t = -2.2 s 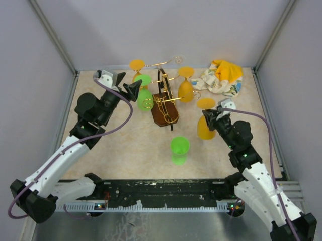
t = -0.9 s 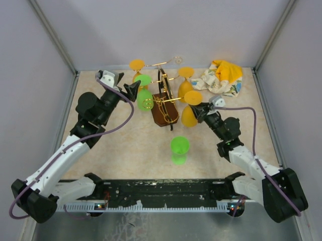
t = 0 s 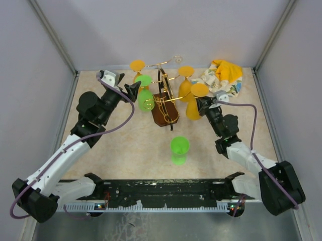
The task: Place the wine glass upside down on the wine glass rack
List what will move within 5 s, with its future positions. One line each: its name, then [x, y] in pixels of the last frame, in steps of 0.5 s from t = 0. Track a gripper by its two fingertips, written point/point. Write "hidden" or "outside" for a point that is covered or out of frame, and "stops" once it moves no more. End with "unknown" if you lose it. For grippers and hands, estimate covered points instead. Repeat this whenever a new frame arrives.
green plastic wine glass: [180, 150] [180, 150] [180, 150] [180, 150] [180, 150] [179, 149] [179, 148] [176, 137] [160, 84] [163, 73] [167, 74]
robot's left gripper: [125, 74]/[140, 81] [124, 74]/[140, 81] [127, 77]/[142, 84] [144, 98]/[155, 110] [167, 129]/[174, 142] [169, 129]/[178, 141] [174, 138]/[175, 139] [178, 130]/[178, 130] [142, 71]/[142, 71] [154, 71]/[154, 71] [150, 77]/[150, 77]
robot's right gripper: [197, 94]/[199, 93] [195, 100]/[197, 99] [196, 109]/[207, 104] [214, 108]/[232, 110] [217, 112]/[236, 115] [220, 111]/[239, 115] [220, 111]/[239, 115] [222, 108]/[242, 112] [215, 96]/[235, 99] [196, 77]/[204, 78] [186, 74]/[184, 75]

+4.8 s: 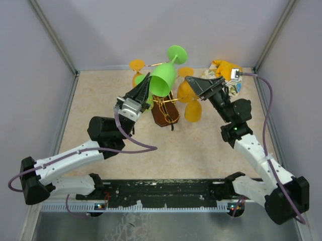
green plastic wine glass: [167, 72] [167, 76] [167, 79] [167, 81] [167, 83] [169, 80] [171, 78] [169, 83] [172, 87] [184, 94] [173, 109]
robot's left gripper: [152, 73]/[152, 73] [150, 79]/[150, 79] [151, 81]/[151, 81] [150, 83]/[150, 83] [151, 87]/[151, 87] [154, 86]/[154, 86] [158, 87]/[158, 87] [161, 90]/[166, 92] [151, 93]/[166, 104] [141, 73]/[158, 84] [136, 71]/[152, 79]
robot's right gripper: [187, 76]/[189, 77] [183, 74]/[180, 75] [176, 71]/[171, 71] [173, 70]/[170, 70] [172, 70]/[170, 70] [173, 66]/[171, 67] [174, 62]/[173, 62] [170, 62]/[170, 62] [173, 64]/[173, 64] [182, 74]/[182, 74] [166, 106]/[167, 105]

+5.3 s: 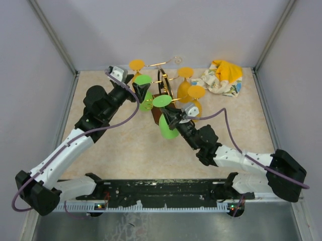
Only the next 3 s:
green plastic wine glass: [167, 118] [162, 119] [160, 118] [156, 117] [152, 116] stops
robot's right gripper: [162, 106]/[163, 105] [159, 106]/[160, 105] [156, 108]/[157, 108] [152, 106]/[153, 105] [146, 108]/[147, 107] [149, 113]/[151, 111] [154, 117]/[165, 110]

